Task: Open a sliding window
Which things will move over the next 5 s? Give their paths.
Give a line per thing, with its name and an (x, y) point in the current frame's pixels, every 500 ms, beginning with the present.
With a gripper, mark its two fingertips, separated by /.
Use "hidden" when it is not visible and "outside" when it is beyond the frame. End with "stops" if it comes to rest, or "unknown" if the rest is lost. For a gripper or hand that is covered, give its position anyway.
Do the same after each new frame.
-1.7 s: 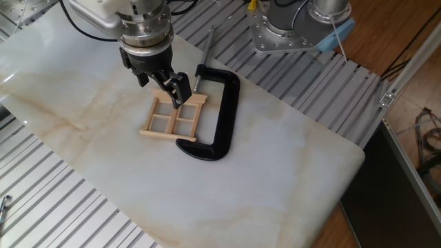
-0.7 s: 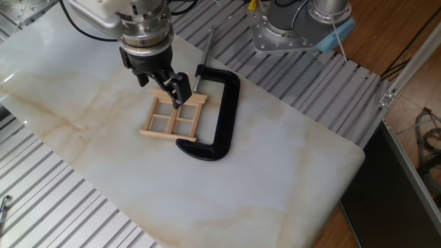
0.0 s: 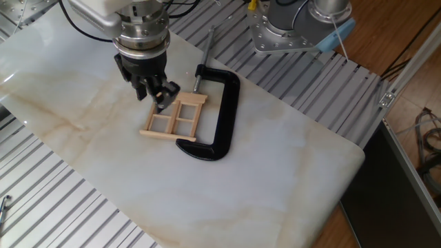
gripper: (153, 103)/(153, 103) (145, 108)/(145, 108) (144, 108)/(143, 108) (142, 108)/(142, 108) (142, 108)/(142, 108) (142, 107)/(141, 107) (142, 107)/(142, 107) (147, 114)/(147, 114) stops

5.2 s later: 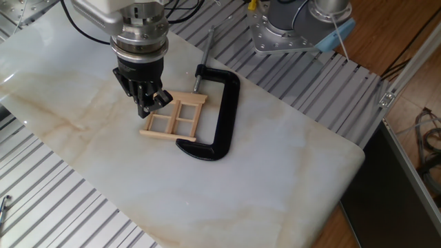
gripper: (145, 114)/(145, 114) (146, 114)/(145, 114) (145, 114)/(145, 114) (146, 117)/(146, 117) (153, 112)/(153, 112) (164, 101)/(164, 101) (171, 87)/(171, 87) (178, 82)/(178, 82) (177, 87)/(177, 87) (179, 89)/(179, 89) (182, 89)/(182, 89)

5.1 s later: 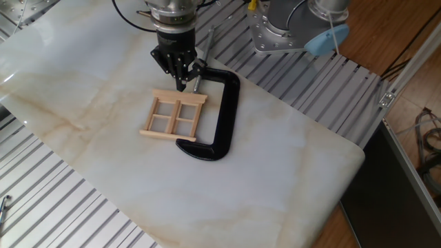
gripper: (183, 89)/(183, 88) (187, 83)/(186, 83) (184, 79)/(184, 79) (181, 78)/(181, 78) (179, 83)/(179, 83) (180, 82)/(180, 82) (187, 72)/(187, 72) (177, 78)/(177, 78) (165, 96)/(165, 96) (161, 110)/(161, 110) (160, 117)/(160, 117)

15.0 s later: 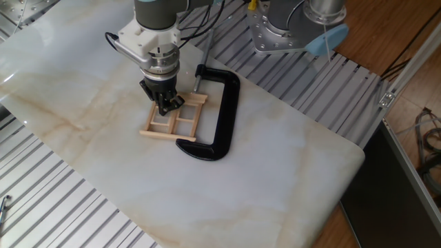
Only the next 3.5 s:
gripper: (164, 112)/(163, 112) (164, 108)/(164, 108) (163, 105)/(163, 105) (164, 104)/(164, 104) (165, 105)/(165, 104) (167, 103)/(167, 103) (167, 94)/(167, 94) (168, 90)/(168, 90)

